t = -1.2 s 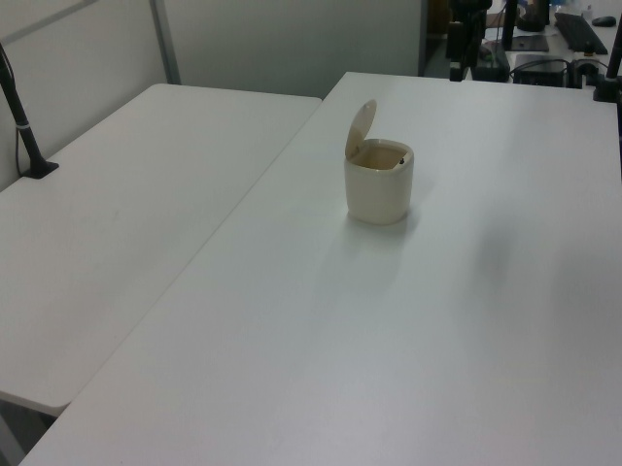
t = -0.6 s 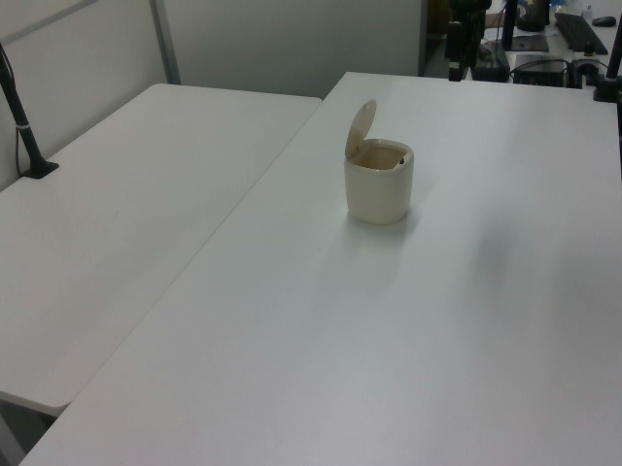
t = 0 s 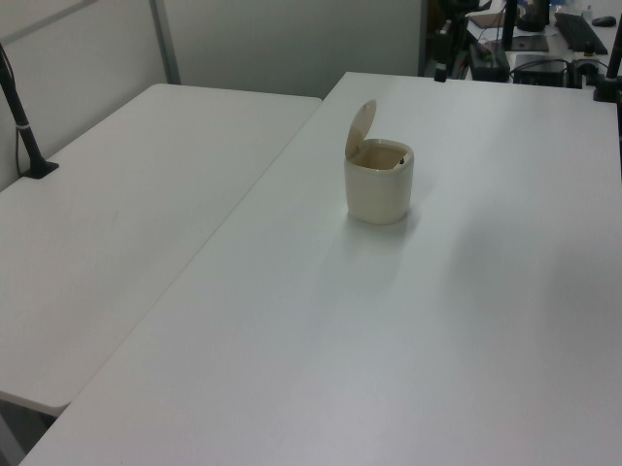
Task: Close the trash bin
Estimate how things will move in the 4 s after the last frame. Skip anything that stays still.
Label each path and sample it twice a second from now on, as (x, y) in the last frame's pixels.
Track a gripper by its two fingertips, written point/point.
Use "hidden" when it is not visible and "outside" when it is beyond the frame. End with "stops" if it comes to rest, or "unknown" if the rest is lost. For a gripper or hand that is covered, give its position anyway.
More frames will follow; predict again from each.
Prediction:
cream trash bin lid: (361, 128) (361, 128) (361, 128) (365, 133) (375, 145) (379, 155) stops
gripper: (444, 74)/(438, 81) (379, 81)/(379, 81) (339, 106)/(339, 106) (360, 125)/(360, 125) (380, 138)/(380, 138) (385, 155)/(384, 155) (389, 135)/(389, 135) (449, 85)/(442, 94) (468, 72)/(455, 88)

